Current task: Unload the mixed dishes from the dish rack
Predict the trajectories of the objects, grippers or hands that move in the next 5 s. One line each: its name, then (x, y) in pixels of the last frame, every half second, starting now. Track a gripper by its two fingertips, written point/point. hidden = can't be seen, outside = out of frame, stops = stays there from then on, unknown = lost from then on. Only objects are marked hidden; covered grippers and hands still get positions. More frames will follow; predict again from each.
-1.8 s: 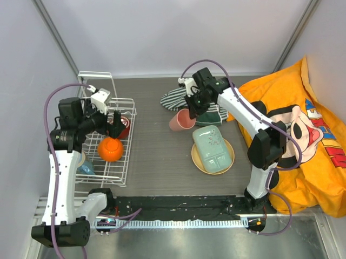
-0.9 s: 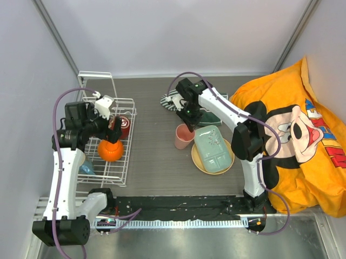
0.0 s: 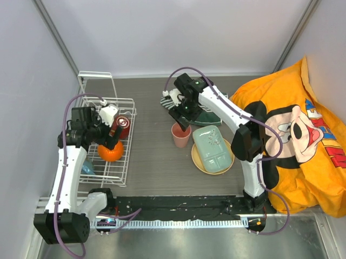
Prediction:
blue mug with yellow interior: (84, 164) (84, 164) (84, 164) (84, 164) (84, 164) (84, 164) (84, 164) (84, 165) (84, 162) (83, 142) (95, 127)
robot's left gripper: (101, 131)/(118, 141) (85, 133)/(104, 145) (75, 141)/(95, 153) (76, 133)/(96, 144) (68, 150)/(88, 157) (67, 156)/(87, 161) (70, 160)/(88, 165) (74, 159)/(90, 164) (73, 154)/(89, 158) (70, 133)/(86, 138) (82, 120)/(95, 125)
robot's right gripper: (183, 131)/(192, 121) (184, 123)/(195, 111) (187, 129)/(198, 117) (195, 134)/(205, 122) (201, 130)/(211, 118) (203, 131)/(213, 120) (205, 132)/(216, 122) (205, 133)/(216, 123) (204, 134)/(215, 125) (200, 131)/(211, 122) (184, 118)/(193, 110)

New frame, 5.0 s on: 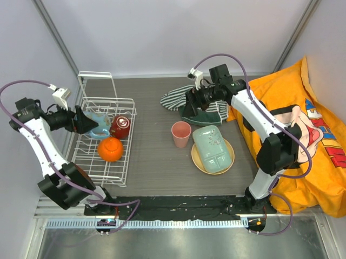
blue mug with yellow interior: (97, 125) (122, 112) (134, 98) (142, 95) (146, 97) (147, 96) (149, 100) (158, 97) (164, 109) (179, 136) (189, 159)
robot's left gripper: (86, 118)/(98, 123) (117, 110)/(124, 109) (131, 98)/(133, 92) (143, 94)/(141, 91) (146, 97)/(144, 94) (146, 98)/(144, 92) (146, 100)/(145, 96) (140, 97)/(139, 94) (122, 90)/(127, 89) (112, 112)/(125, 112) (104, 120)/(120, 121)
robot's right gripper: (182, 116)/(190, 108) (171, 107)/(178, 100) (164, 99)/(169, 94) (157, 97)/(161, 92) (153, 96)/(155, 92) (152, 94)/(152, 94) (156, 97)/(156, 97) (163, 97)/(163, 97) (173, 106)/(174, 106) (190, 127)/(190, 126) (195, 150)/(196, 149)

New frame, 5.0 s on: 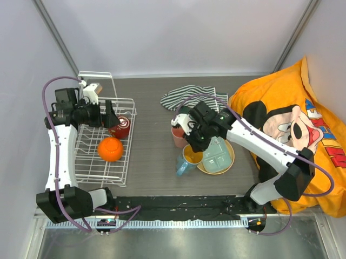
blue mug with yellow interior: (189, 159) (186, 158) (183, 160) stops
robot's left gripper: (104, 120)/(120, 121) (102, 120)/(119, 123) (102, 121)/(118, 124) (100, 123)/(117, 127) (97, 127)/(114, 133) (95, 137)/(112, 143) (95, 142)/(112, 147) (96, 143)/(110, 143) (93, 146)/(106, 143) (96, 146)/(108, 143) (99, 146)/(110, 142)
robot's right gripper: (195, 150)/(196, 148) (191, 148)/(191, 147) (188, 151)/(189, 150) (183, 150)/(185, 145) (183, 147)/(188, 136) (186, 145)/(193, 130) (189, 147)/(196, 133) (190, 144)/(196, 130) (190, 147)/(196, 134) stops

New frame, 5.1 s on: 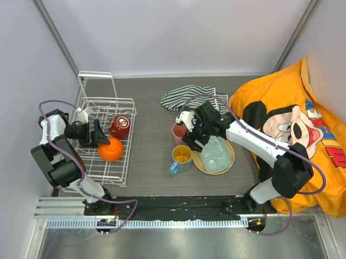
orange bowl with white interior: (110, 149) (110, 149) (111, 149) (110, 143) (108, 135) (114, 126) (129, 129) (133, 124) (136, 119) (138, 113) (148, 112)
robot's left gripper: (99, 146)/(110, 142) (101, 148)/(111, 144) (103, 147)/(110, 144) (103, 144)/(110, 142) (98, 131)/(105, 132) (103, 124)/(110, 126) (119, 126)/(128, 131) (123, 120)/(134, 130) (126, 113)/(136, 126) (131, 103)/(137, 119) (147, 105)/(148, 118)
robot's right gripper: (192, 149)/(197, 136) (192, 149)/(198, 136) (192, 149)/(197, 136) (192, 150)/(197, 137) (192, 150)/(198, 138) (189, 146)/(195, 133) (188, 144)/(194, 131) (183, 130)/(189, 118) (180, 119)/(187, 109) (176, 109)/(183, 100) (178, 110)/(183, 101)

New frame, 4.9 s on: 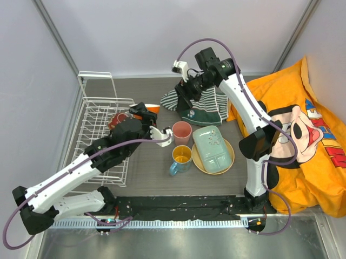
orange bowl with white interior: (145, 112) (158, 111) (157, 116) (158, 116) (159, 116) (160, 116) (161, 117) (162, 119) (163, 121) (164, 120) (163, 117)
robot's left gripper: (144, 105)/(145, 119) (157, 109)/(156, 120) (157, 115)/(155, 125) (157, 117)/(155, 125) (158, 117)/(156, 125) (158, 118)/(156, 125) (163, 121)/(159, 128) (161, 123)/(158, 129) (154, 117)/(151, 127) (142, 110)/(142, 122) (114, 98)/(125, 114)
robot's right gripper: (177, 110)/(183, 101) (177, 109)/(182, 100) (174, 106)/(179, 98) (166, 112)/(171, 104) (165, 114)/(170, 107) (162, 119)/(165, 114) (163, 116)/(163, 115) (163, 117)/(163, 116) (163, 116)/(163, 116) (166, 116)/(166, 116) (166, 112)/(167, 111)

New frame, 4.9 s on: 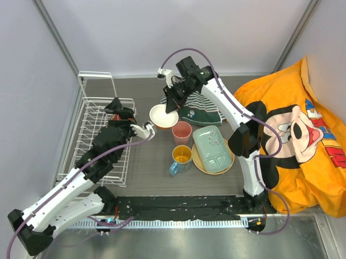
orange bowl with white interior: (164, 117) (157, 125) (158, 133) (157, 137) stops
robot's left gripper: (117, 99)/(127, 115) (97, 93)/(116, 108) (96, 98)/(117, 110) (96, 101)/(117, 112) (97, 104)/(118, 115) (96, 105)/(116, 115) (96, 111)/(113, 125) (106, 107)/(114, 126) (118, 118)/(118, 136) (124, 126)/(119, 143) (126, 131)/(119, 147)
robot's right gripper: (167, 112)/(167, 112) (161, 118)/(162, 118) (164, 126)/(164, 126) (162, 129)/(162, 129) (160, 131)/(161, 130) (158, 134)/(163, 128) (158, 132)/(164, 122) (158, 131)/(165, 122) (159, 132)/(166, 122) (161, 135)/(168, 125) (161, 134)/(168, 125)

